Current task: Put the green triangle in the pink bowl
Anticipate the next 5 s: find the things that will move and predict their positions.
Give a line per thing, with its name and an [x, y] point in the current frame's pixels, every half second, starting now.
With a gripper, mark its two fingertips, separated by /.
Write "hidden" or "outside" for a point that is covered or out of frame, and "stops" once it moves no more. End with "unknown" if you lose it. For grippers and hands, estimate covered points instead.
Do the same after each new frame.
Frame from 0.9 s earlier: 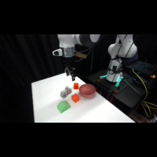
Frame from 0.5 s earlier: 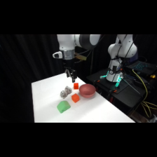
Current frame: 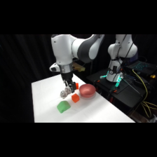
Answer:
green triangular block: [64, 106] [64, 106] [64, 106] [64, 106] [64, 106] [63, 106] [63, 105] [67, 97] [74, 91] [82, 85] [84, 86]
gripper: [67, 86]/[73, 92] [63, 93]/[68, 100] [60, 97]/[65, 103] [63, 100]/[68, 107] [64, 102]/[69, 108] [64, 103]/[67, 107] [64, 102]/[67, 106] [67, 94]/[71, 97] [76, 86]/[79, 89] [83, 83]/[86, 85] [86, 83]/[88, 86]

